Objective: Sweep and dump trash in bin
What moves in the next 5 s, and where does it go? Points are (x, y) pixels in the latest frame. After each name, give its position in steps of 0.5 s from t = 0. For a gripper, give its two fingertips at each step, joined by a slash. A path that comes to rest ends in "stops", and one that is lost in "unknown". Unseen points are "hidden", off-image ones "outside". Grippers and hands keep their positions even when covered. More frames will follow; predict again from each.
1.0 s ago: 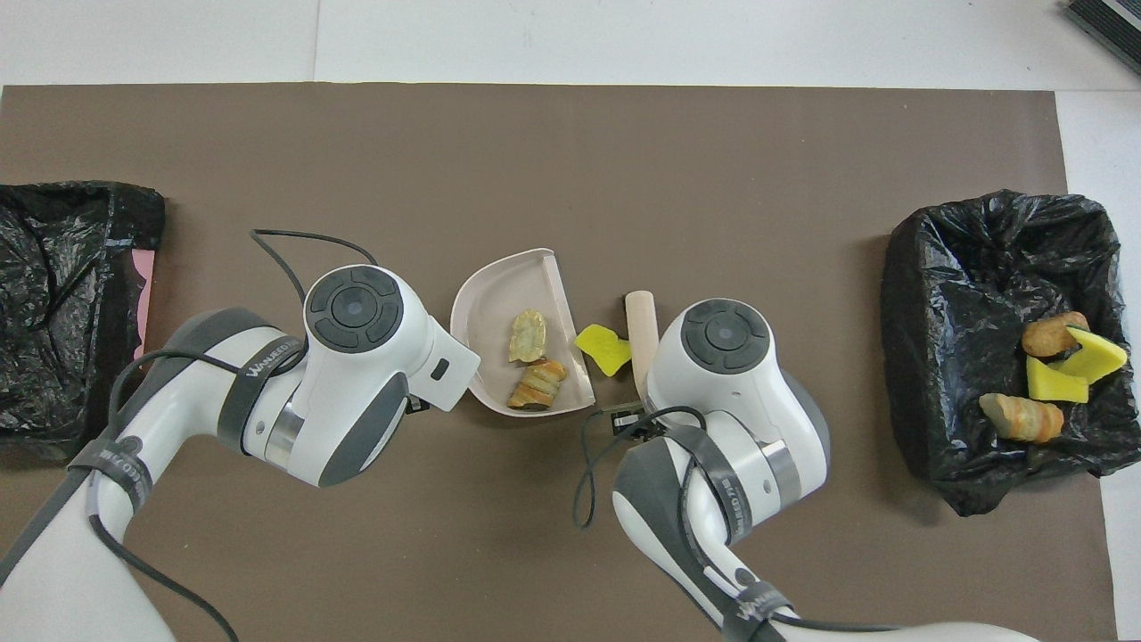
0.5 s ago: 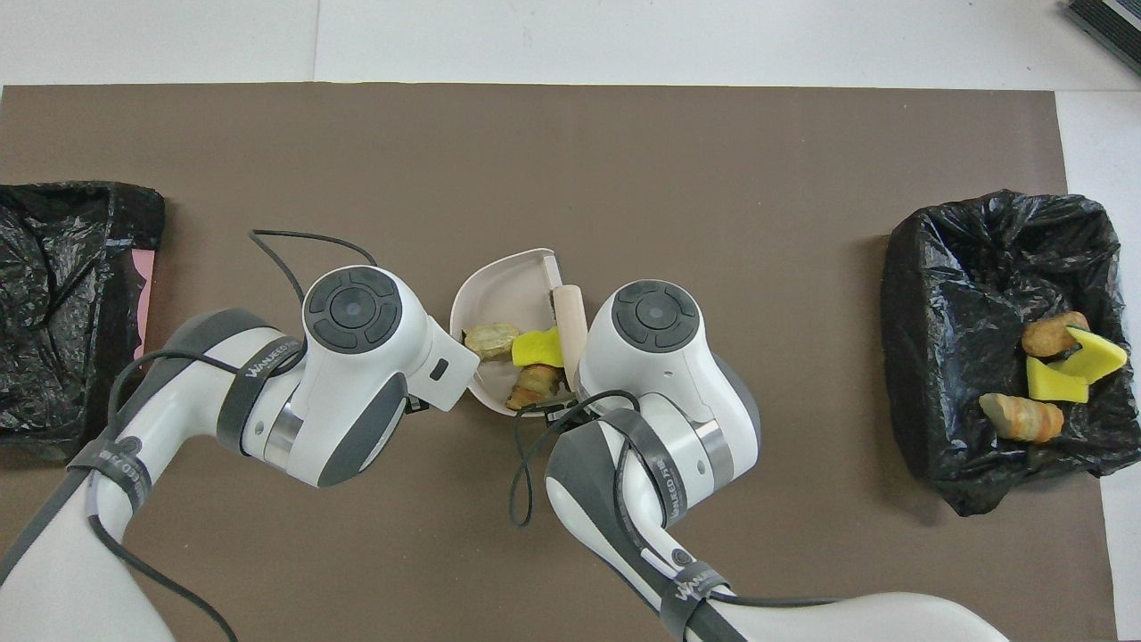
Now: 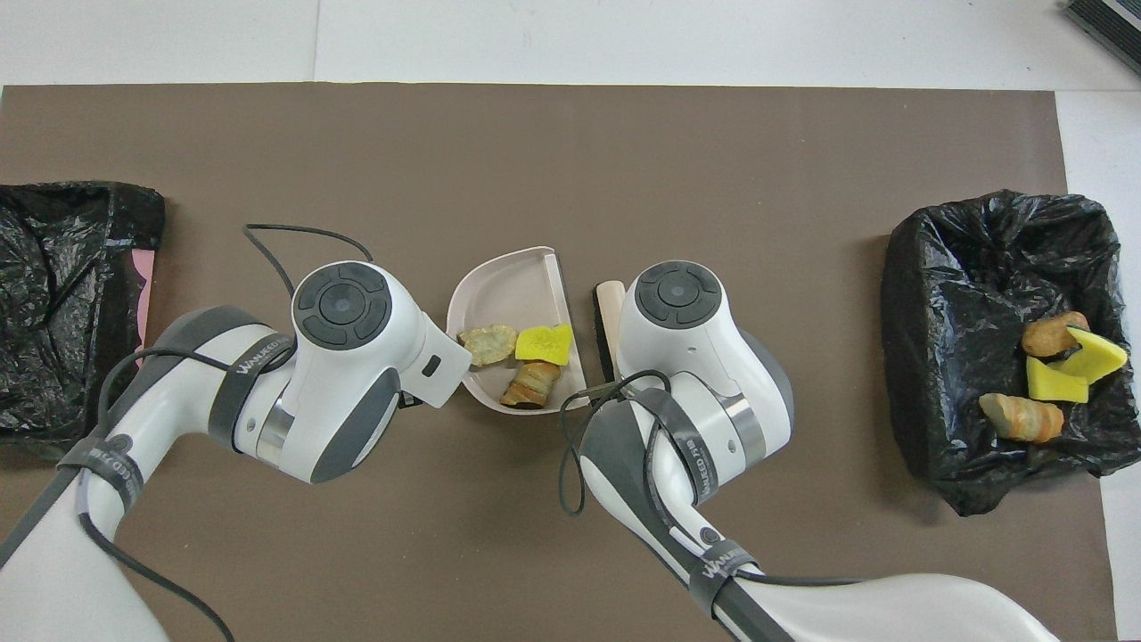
beige dustpan: (503, 335) (447, 305) (278, 281) (112, 274) (0, 298) hidden hidden (0, 300) (43, 259) (224, 223) (398, 196)
beige hand brush: (626, 392) hidden hidden (521, 519) stops
yellow sponge piece: (544, 344) (492, 315) (328, 287) (147, 267) hidden (30, 321) (28, 313) (30, 307) hidden hidden hidden
pale bread piece: (488, 342) (433, 316) (261, 298) (155, 287) hidden hidden (59, 353) (59, 353) (59, 353) hidden hidden
striped croissant piece: (530, 383) (478, 357) (323, 334) (149, 319) hidden hidden (5, 357) (5, 357) (5, 357) hidden hidden
robot's left gripper: (412, 365)/(408, 344) (360, 334)/(356, 312) (210, 316)/(204, 292) outside outside outside outside outside outside (167, 305)/(143, 291) (389, 291)/(365, 286)
robot's right gripper: (650, 418)/(633, 422) (630, 446)/(612, 449) (549, 525)/(530, 526) (536, 554)/(518, 556) (558, 538)/(502, 540) (660, 429)/(580, 430) (845, 308)/(762, 315) (1015, 272)/(921, 282) (1090, 295)/(988, 297) (1091, 309)/(988, 314) (1087, 310)/(985, 316)

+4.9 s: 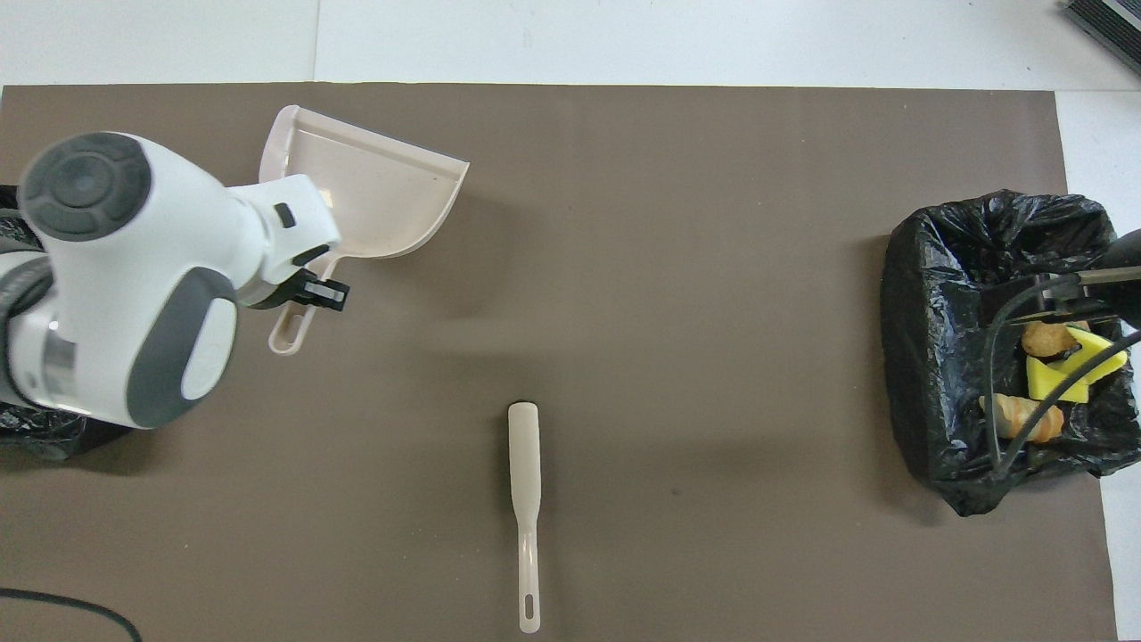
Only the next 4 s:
beige dustpan: (353, 198) (466, 195) (508, 196) (515, 219) stops
robot's left gripper: (325, 295)/(300, 288) (473, 286)/(450, 284) (511, 279)/(489, 278) (518, 298)/(496, 297) (533, 298)/(474, 295) (445, 277)/(370, 273) (249, 258)/(159, 247) (101, 281)/outside (28, 298)/outside

